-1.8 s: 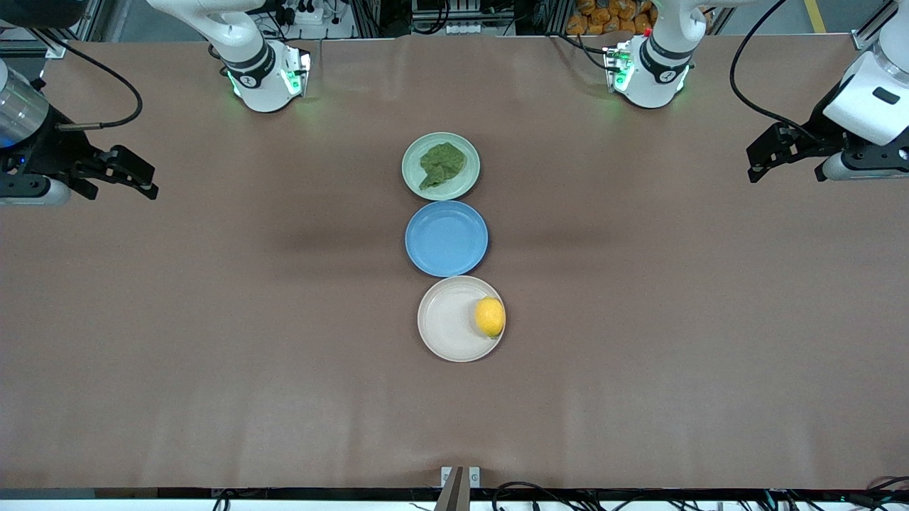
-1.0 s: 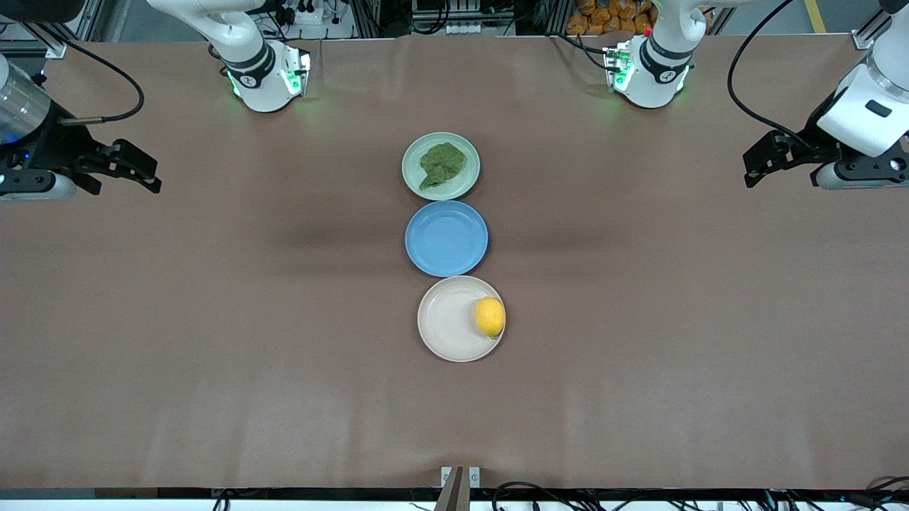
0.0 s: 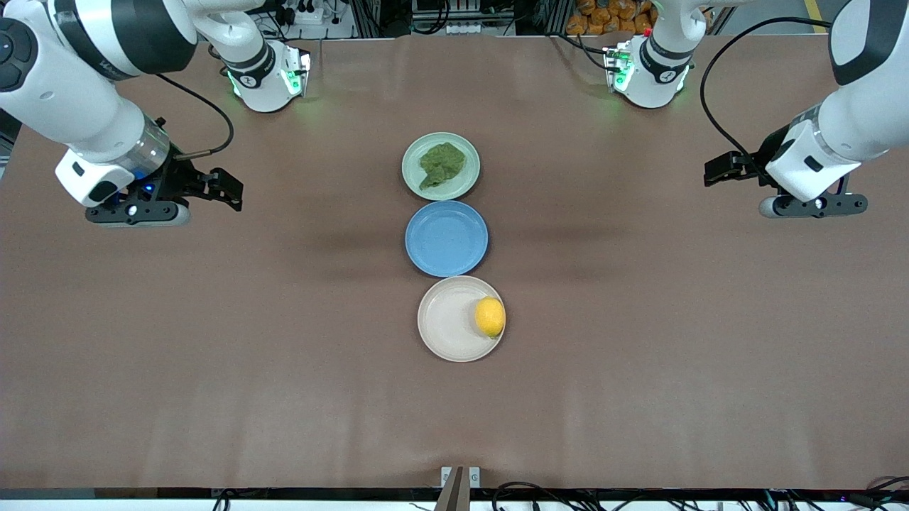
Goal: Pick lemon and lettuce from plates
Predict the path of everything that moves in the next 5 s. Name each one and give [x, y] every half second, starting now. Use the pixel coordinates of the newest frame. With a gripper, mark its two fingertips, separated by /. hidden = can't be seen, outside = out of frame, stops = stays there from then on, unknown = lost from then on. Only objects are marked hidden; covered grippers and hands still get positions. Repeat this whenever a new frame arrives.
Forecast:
green lettuce leaf: [442, 165] [442, 165] [442, 165] [442, 165] [442, 165] [442, 166] [432, 175] [403, 190] [334, 206] [266, 221] [233, 244]
robot's left gripper: [707, 183]/[757, 181] [696, 181]/[745, 181] [694, 183]/[744, 183] [674, 199]/[721, 200] [630, 238]/[674, 239] [565, 272]/[607, 267] [524, 303]/[561, 292] [484, 315]/[518, 301] [472, 323]/[505, 308] [473, 323]/[505, 309] [471, 318]/[495, 309]
robot's right gripper: [188, 208]/[237, 206] [221, 202]/[269, 200] [329, 186]/[371, 189] [401, 162]/[438, 167] [422, 158]/[455, 165] [425, 169]/[448, 174] [435, 181]/[436, 181] [412, 200]/[413, 201] [362, 198]/[363, 199] [266, 228]/[268, 229] [197, 248]/[198, 248]

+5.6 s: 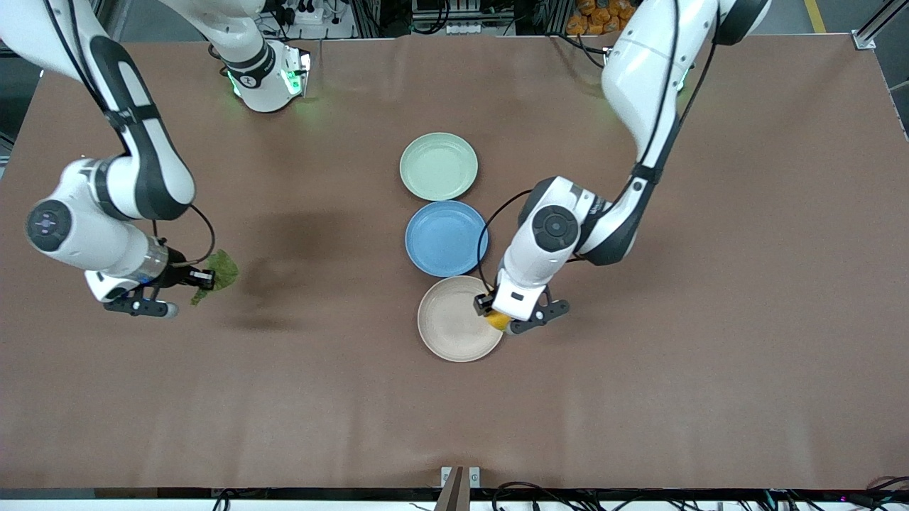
green lettuce leaf: [216, 274] [239, 280] stops
yellow lemon: [498, 314] [572, 303] [630, 293] [652, 290] [672, 287] stops
robot's left gripper: [485, 313]/[510, 302] [557, 304]/[584, 294] [620, 294]/[647, 288] [643, 287]/[671, 284] [665, 287]/[693, 286] [661, 288]/[701, 287] [677, 277]/[719, 275] [683, 243]/[725, 241] [659, 226]/[700, 225] [664, 232]/[709, 233] [709, 229]/[765, 229]
robot's right gripper: [210, 285]/[211, 285] [235, 288]/[236, 288] [227, 288]/[241, 289] [178, 295]/[216, 299] [138, 285]/[181, 291] [116, 267]/[162, 273] [77, 257]/[128, 264] [64, 249]/[116, 257] [49, 220]/[103, 228] [35, 210]/[91, 218] [30, 207]/[87, 216]

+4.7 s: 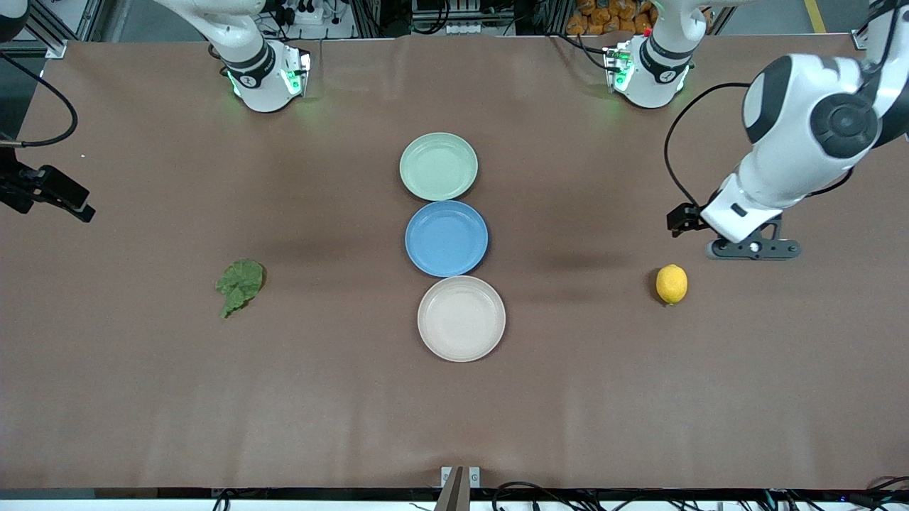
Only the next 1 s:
robot's left gripper: [675, 234]/[723, 234] [725, 214]/[785, 214] [724, 208]/[785, 208]

